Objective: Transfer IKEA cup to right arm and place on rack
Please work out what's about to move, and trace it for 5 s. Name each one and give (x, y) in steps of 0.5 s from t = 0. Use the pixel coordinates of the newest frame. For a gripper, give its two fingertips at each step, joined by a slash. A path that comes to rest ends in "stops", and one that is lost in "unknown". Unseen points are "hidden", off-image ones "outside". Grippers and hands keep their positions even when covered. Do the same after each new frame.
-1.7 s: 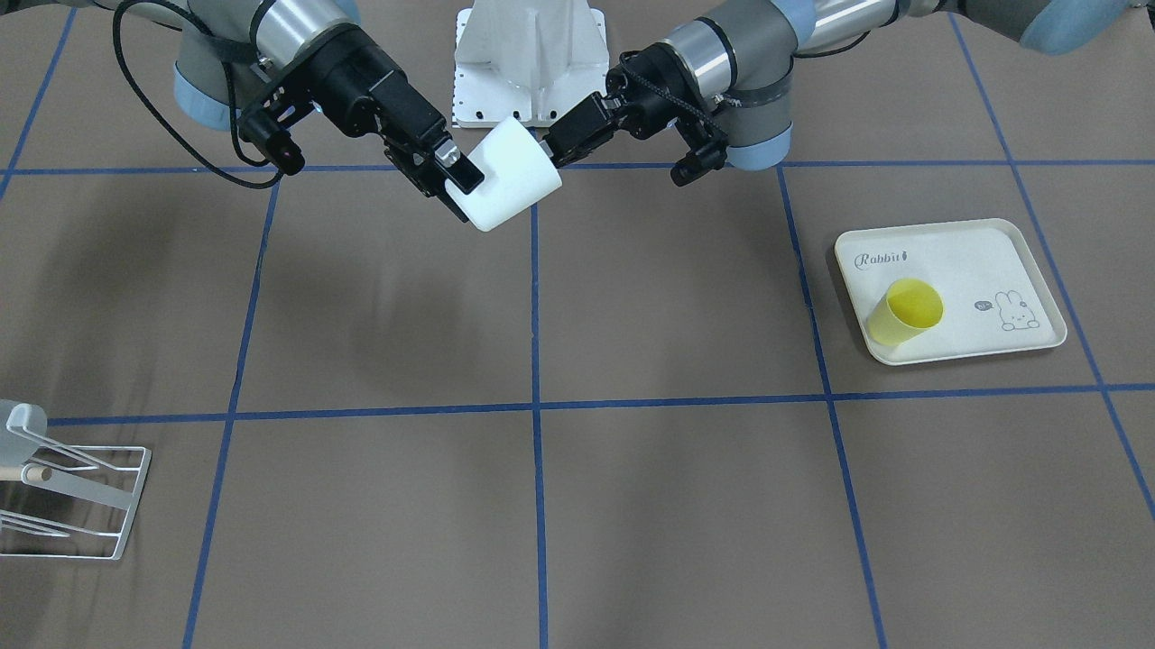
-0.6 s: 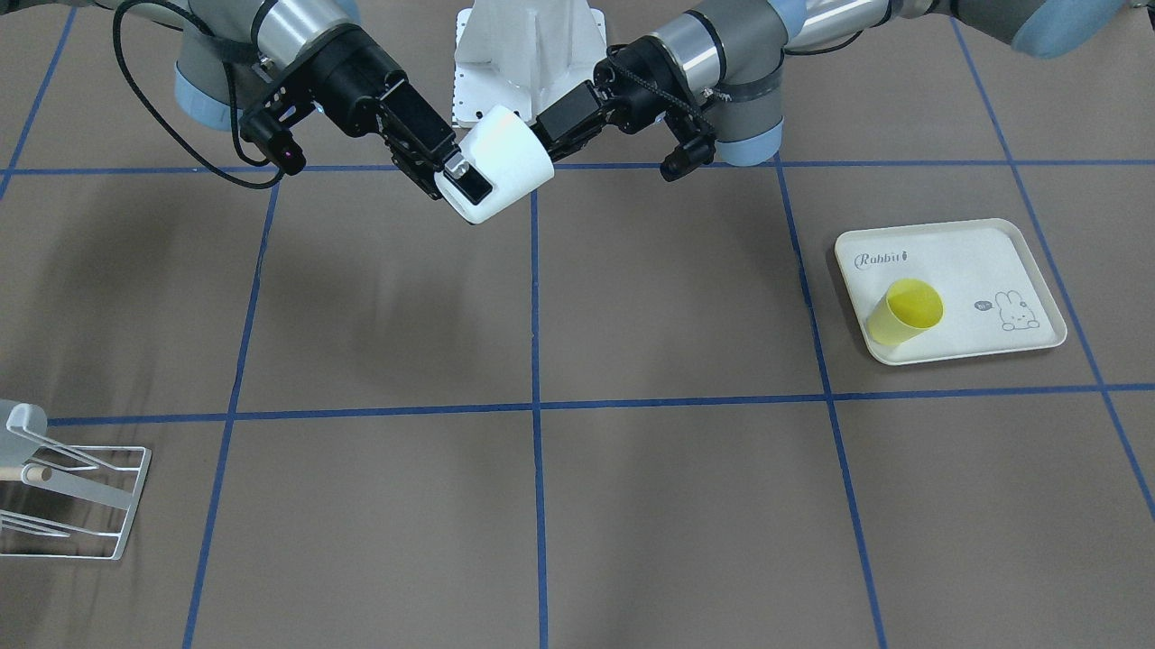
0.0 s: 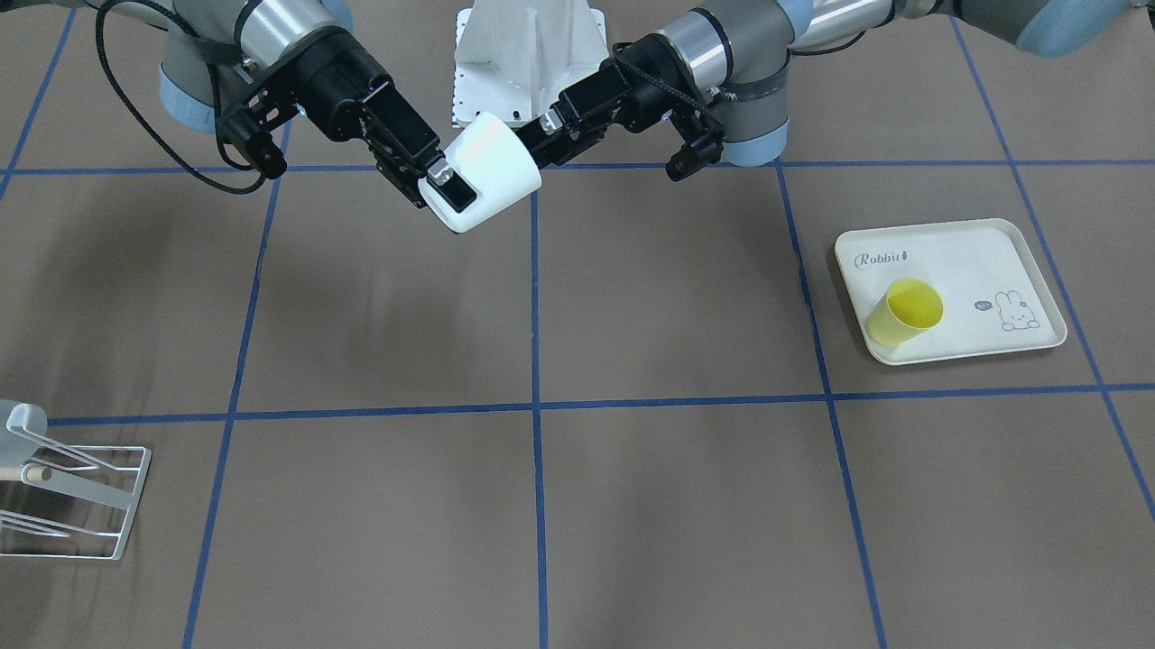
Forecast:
white cup: (482, 173) (397, 258) (286, 332) (120, 383) hidden hidden hidden hidden hidden hidden hidden
robot's left gripper: (515, 171)/(518, 144) (534, 202)/(528, 171) (568, 244)/(532, 217) (613, 238)/(555, 220) (642, 234)/(577, 222) stops
robot's right gripper: (470, 206)/(466, 226) (403, 278)/(391, 296) (282, 368)/(245, 373) (99, 424)/(46, 404) outside outside outside outside outside outside outside

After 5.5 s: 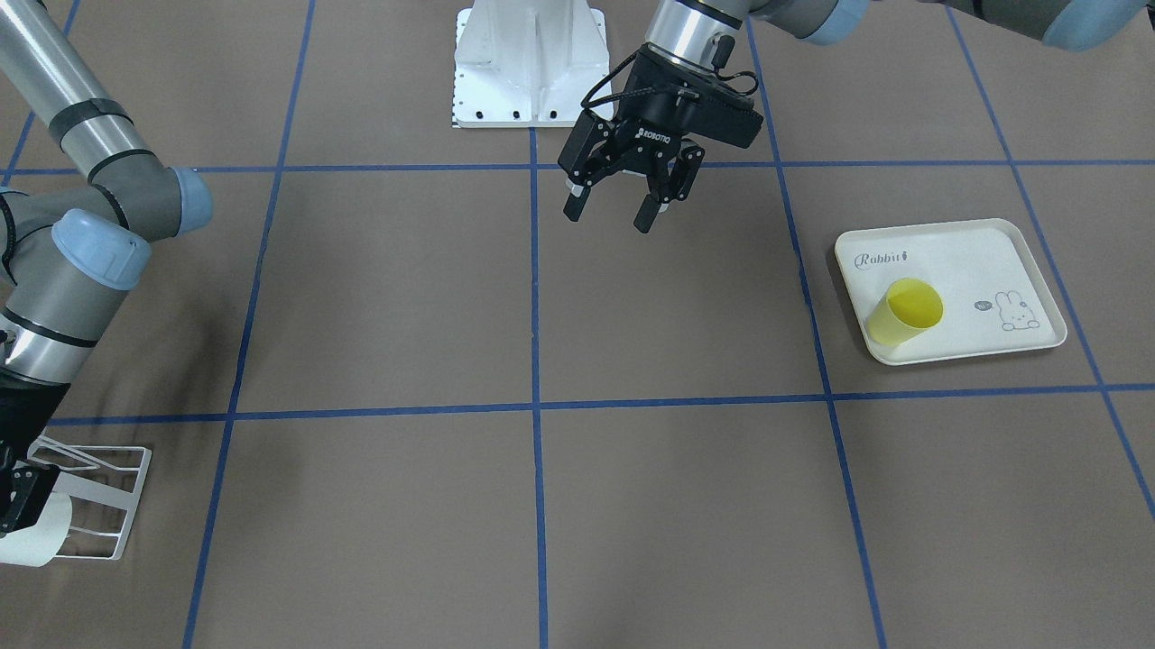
robot's left gripper: (638, 230)/(573, 218) (637, 227)/(573, 215) (670, 230)/(603, 219) (778, 245)/(700, 241) (890, 255)/(806, 251) (969, 280)/(891, 270) (985, 296)/(917, 281) (991, 308)/(925, 296) (988, 309)/(925, 298) (968, 310)/(912, 300) (948, 311)/(916, 305)
robot's right gripper: outside outside outside outside (139, 344)/(72, 340) (273, 254)/(231, 264) (316, 237)/(279, 250) (329, 239)/(292, 254) stops

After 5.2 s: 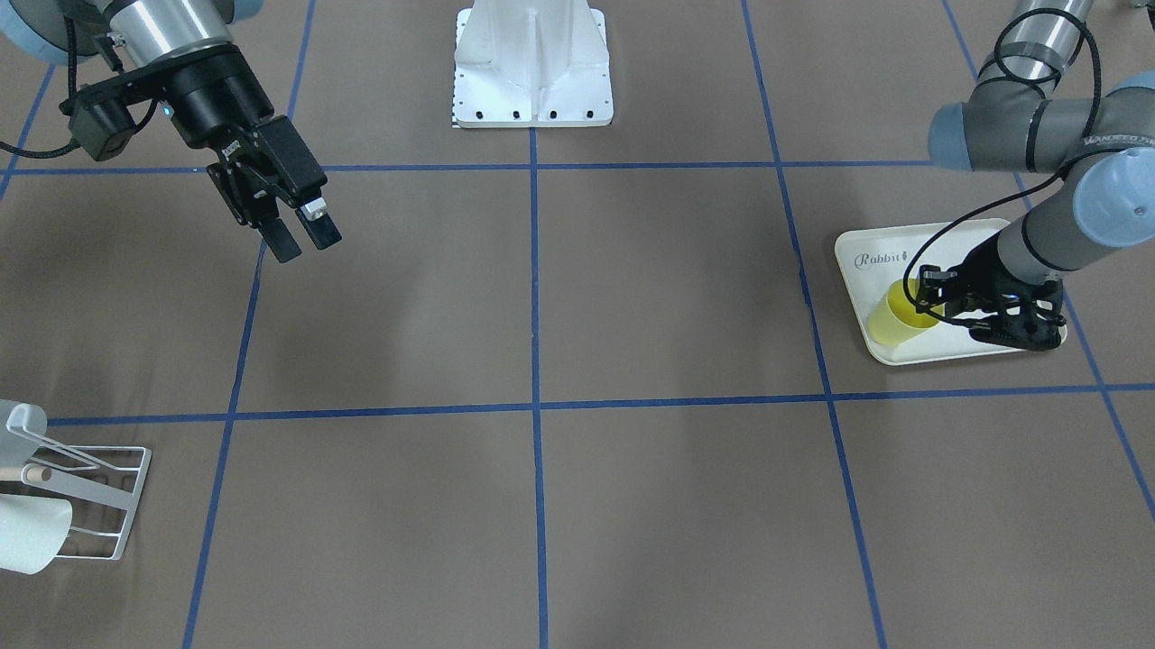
yellow cup: (904, 312) (918, 320) (931, 329) (925, 338) (842, 352) (758, 365) (724, 331) (681, 296) (637, 262) (592, 228) (573, 215)
robot's left gripper: (945, 312)/(919, 307) (934, 311)/(929, 310) (982, 308)/(980, 307) (953, 324)/(952, 324) (855, 339)/(854, 339) (773, 346)/(773, 347) (736, 316)/(736, 316) (685, 263)/(685, 262) (629, 226)/(630, 226) (599, 212)/(599, 212) (574, 204)/(574, 203)
robot's right gripper: (331, 246)/(294, 259) (332, 248)/(294, 261) (335, 245)/(298, 259) (344, 248)/(310, 265) (391, 243)/(363, 260) (484, 208)/(461, 229) (514, 179)/(499, 207) (527, 189)/(511, 217) (535, 204)/(518, 231) (541, 214)/(523, 238) (541, 214)/(523, 238)

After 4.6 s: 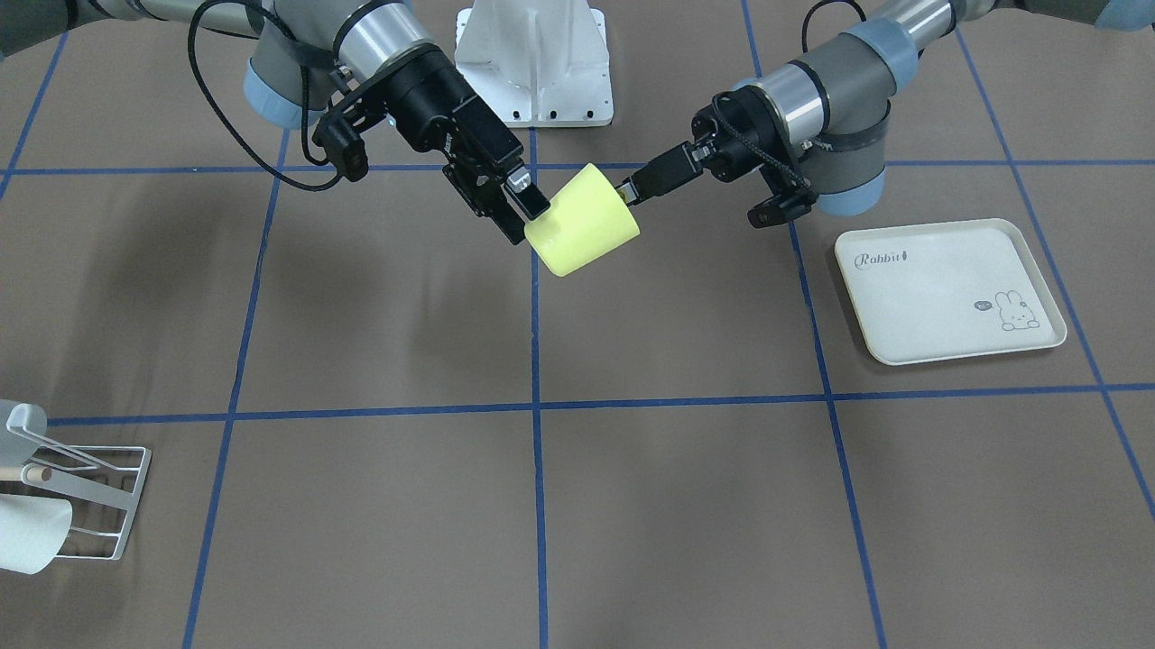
yellow cup: (581, 220) (570, 214) (559, 207) (553, 202) (549, 198) (537, 205) (518, 221) (498, 238) (375, 305) (251, 370) (150, 380)
robot's left gripper: (593, 211)/(594, 211) (572, 202)/(572, 202) (568, 198)/(568, 197) (562, 195)/(563, 195) (554, 192)/(554, 192) (553, 194)/(554, 193) (560, 194)/(570, 181) (568, 197)/(578, 180) (586, 244)/(570, 220) (621, 274)/(572, 257) (667, 278)/(606, 268)
robot's right gripper: (541, 214)/(523, 238) (540, 214)/(523, 239) (540, 214)/(523, 239) (541, 214)/(523, 238) (541, 216)/(523, 239) (543, 225)/(530, 241) (540, 226)/(527, 243) (496, 263)/(479, 281) (390, 355)/(351, 361) (262, 394)/(204, 382) (123, 408)/(54, 385)

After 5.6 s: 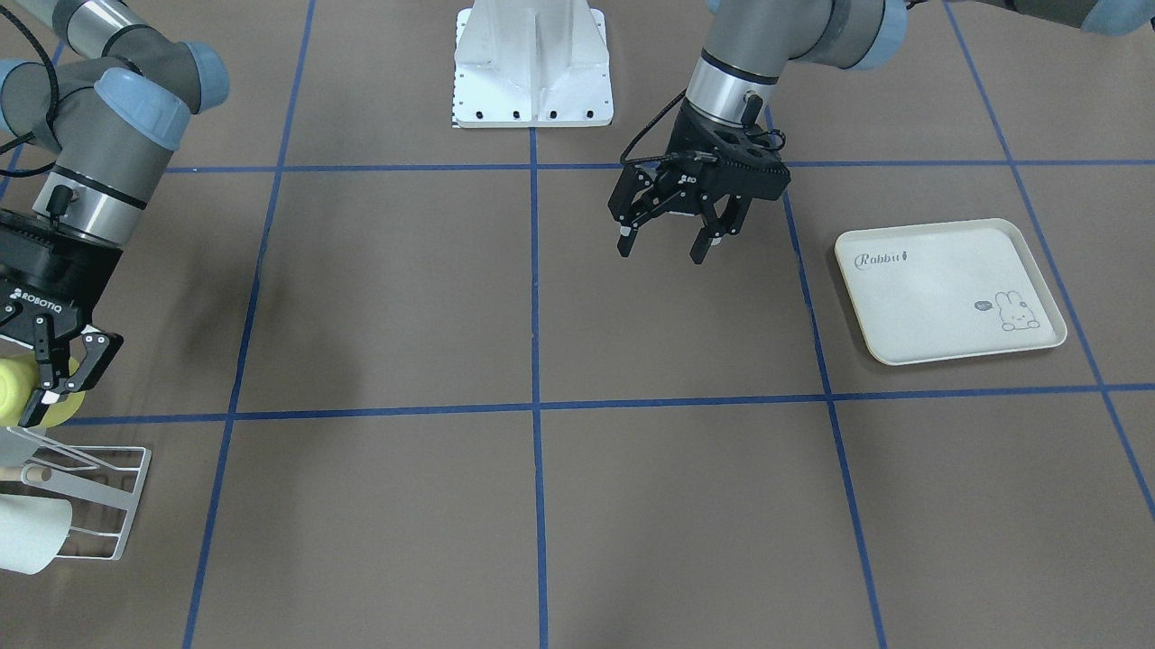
yellow cup: (27, 391) (8, 414) (4, 419) (5, 421) (7, 421) (13, 423) (30, 428) (47, 433) stops
robot's left gripper: (693, 261)/(626, 253) (693, 260)/(627, 252) (693, 260)/(627, 252) (693, 259)/(626, 252) (693, 260)/(627, 253) (692, 260)/(626, 253) (692, 259)/(625, 252) (692, 259)/(625, 251) (692, 259)/(626, 252) (710, 262)/(641, 255) (801, 261)/(722, 254)
robot's right gripper: (23, 425)/outside outside outside outside outside (7, 458)/outside (17, 458)/outside (29, 456)/outside (52, 444)/outside outside outside

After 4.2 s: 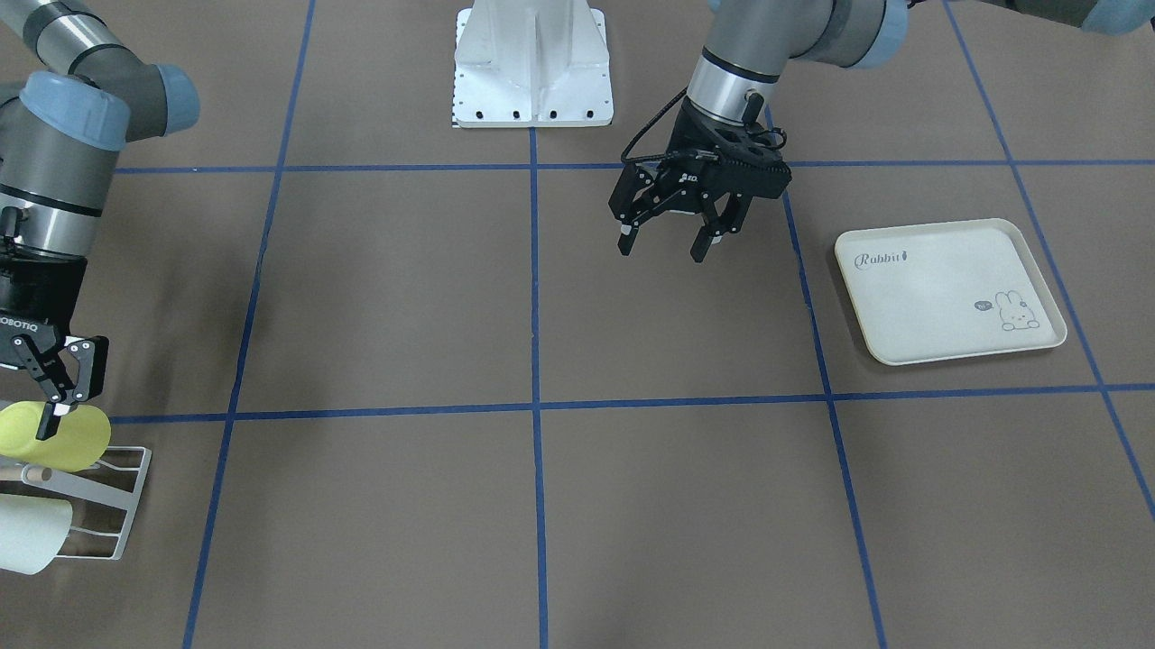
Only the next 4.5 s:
robot's left gripper: (693, 259)/(626, 252) (740, 260)/(668, 254) (854, 263)/(770, 255) (1003, 262)/(913, 247) (1123, 251)/(1038, 229) outside/(1135, 227) outside outside outside outside
robot's right gripper: (40, 438)/outside outside outside outside outside outside outside outside outside outside

